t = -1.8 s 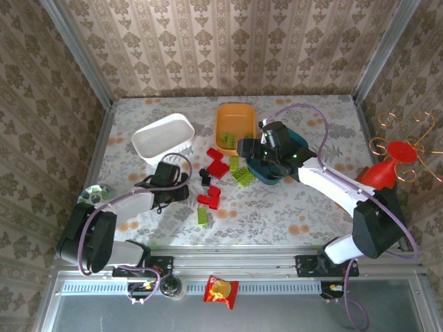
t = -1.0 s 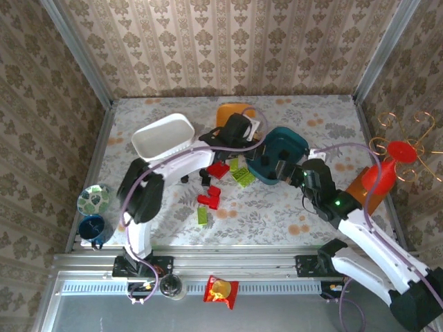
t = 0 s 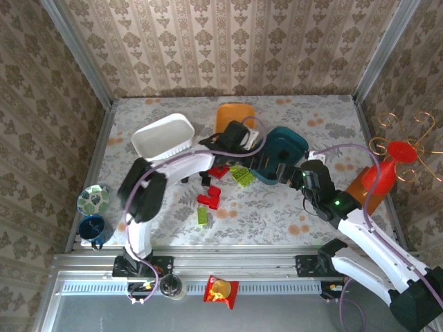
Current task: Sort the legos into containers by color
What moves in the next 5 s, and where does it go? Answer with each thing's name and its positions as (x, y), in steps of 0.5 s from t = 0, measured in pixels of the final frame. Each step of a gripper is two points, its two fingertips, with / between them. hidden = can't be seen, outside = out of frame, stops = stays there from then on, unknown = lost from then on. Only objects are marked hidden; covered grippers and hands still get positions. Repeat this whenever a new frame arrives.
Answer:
red lego brick: (204, 200) hidden hidden hidden (190, 193) hidden hidden hidden hidden hidden hidden
robot's left gripper: (252, 157)/(265, 162) (208, 197)/(224, 203) (194, 193)/(210, 196) (187, 196)/(198, 197) (180, 197)/(202, 199) (179, 195)/(195, 196) (182, 191)/(193, 191) (182, 190)/(194, 191) (186, 185)/(192, 185) (156, 136)/(163, 134) (170, 130)/(188, 128)
robot's right gripper: (284, 167)/(307, 172) (273, 168)/(295, 172) (272, 168)/(294, 171) (273, 167)/(295, 170) (273, 166)/(295, 170) (273, 166)/(295, 169) (273, 166)/(295, 169) (273, 166)/(295, 169) (273, 166)/(295, 169) (271, 168)/(293, 171) (269, 168)/(291, 171)

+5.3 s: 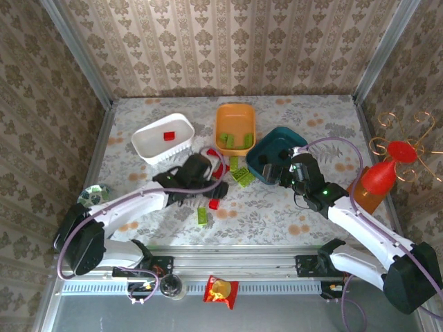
red lego brick: (214, 203) hidden hidden (216, 204) hidden hidden (160, 138) (158, 138) (154, 139) stops
robot's left gripper: (207, 180)/(224, 186) (210, 200)/(226, 206) (212, 202)/(221, 205) (204, 189)/(217, 193) (211, 202)/(223, 208) (210, 192)/(217, 195) (157, 131)/(164, 129) (149, 126)/(166, 119) (151, 141)/(173, 134) (151, 150)/(171, 143) (149, 179)/(165, 172)
robot's right gripper: (268, 169)/(290, 172) (268, 169)/(290, 172) (269, 169)/(291, 172) (268, 170)/(290, 173) (268, 169)/(290, 172) (268, 169)/(290, 172) (256, 176)/(277, 176) (212, 194)/(233, 186) (204, 193)/(222, 187) (210, 195)/(221, 192) (178, 153)/(188, 150)

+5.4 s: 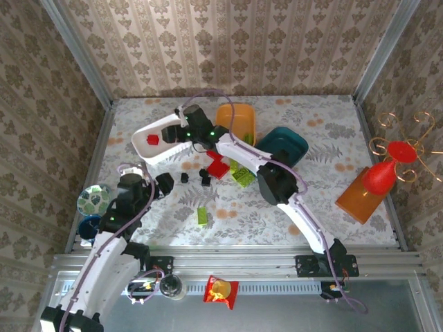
black lego brick: (184, 178) hidden hidden hidden hidden hidden (276, 154) stops
robot's left gripper: (152, 183)/(168, 176) (163, 187)/(180, 182) (179, 177)/(191, 176) (184, 178)/(189, 178) (240, 145)/(244, 146) (264, 145)/(275, 149) (219, 167)/(235, 173) (196, 212)/(214, 216) (197, 214)/(206, 217) (198, 214)/(205, 217) (222, 136)/(229, 138)
robot's right gripper: (164, 134)/(177, 132) (173, 142)/(190, 139) (208, 166)/(226, 162) (228, 164)/(247, 161) (266, 173)/(287, 175) (276, 179)/(298, 182) (264, 185)/(285, 185) (261, 183)/(282, 183) (262, 179)/(283, 179) stops

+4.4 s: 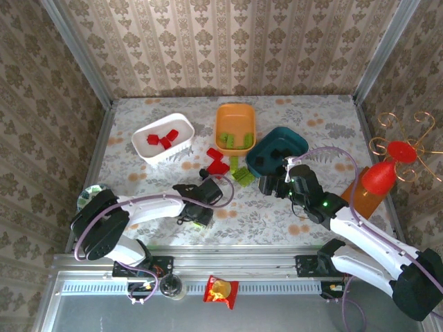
green lego brick: (200, 219) hidden hidden (241, 131) stops
green lego brick: (240, 174) (240, 174) (240, 174) (240, 174) (240, 174) (240, 174) (228, 184) (219, 186) (224, 160) (229, 135) (237, 131)
robot's left gripper: (198, 214)/(205, 218) (214, 153)/(220, 154) (225, 124)/(235, 126) (223, 140)/(238, 145) (233, 179)/(245, 185) (239, 174)/(245, 177) (216, 195)/(227, 201) (202, 195)/(220, 204) (210, 198)/(218, 203) (219, 160)/(225, 163) (223, 130)/(236, 133)

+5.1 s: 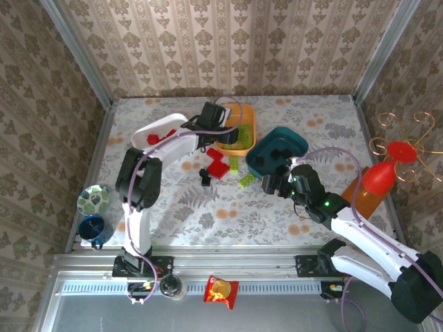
black lego brick: (204, 173) hidden hidden hidden hidden hidden hidden hidden hidden (274, 160) hidden
robot's left gripper: (220, 131)/(235, 134) (180, 153)/(203, 154) (161, 165)/(185, 165) (162, 170)/(186, 170) (163, 170)/(186, 170) (172, 175)/(193, 175) (188, 185)/(205, 186) (203, 187)/(214, 189) (208, 188)/(215, 190) (263, 145)/(269, 148) (253, 145)/(267, 152)
robot's right gripper: (266, 179)/(287, 180) (233, 186)/(251, 181) (190, 177)/(204, 168) (195, 173)/(204, 166) (200, 173)/(203, 170) (248, 150)/(253, 149) (264, 147)/(280, 148) (263, 152)/(280, 152) (268, 160)/(284, 161) (282, 171)/(299, 173) (283, 174)/(301, 176)

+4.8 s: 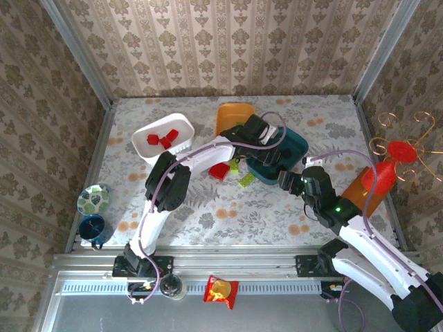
long red lego brick: (216, 168) (216, 168) (216, 168) (208, 176) (200, 187) hidden hidden hidden (149, 150) stops
long red lego brick: (222, 172) hidden (222, 172) (222, 172) (222, 172) (222, 172) (222, 172) (222, 172) hidden (221, 172) (197, 154)
robot's left gripper: (263, 149)/(275, 155) (221, 157)/(238, 163) (207, 157)/(223, 160) (191, 172)/(203, 173) (192, 179)/(208, 181) (193, 183)/(199, 183) (158, 129)/(164, 127) (158, 132)/(173, 129) (216, 164)/(232, 168) (220, 172)/(227, 175) (192, 152)/(199, 153)

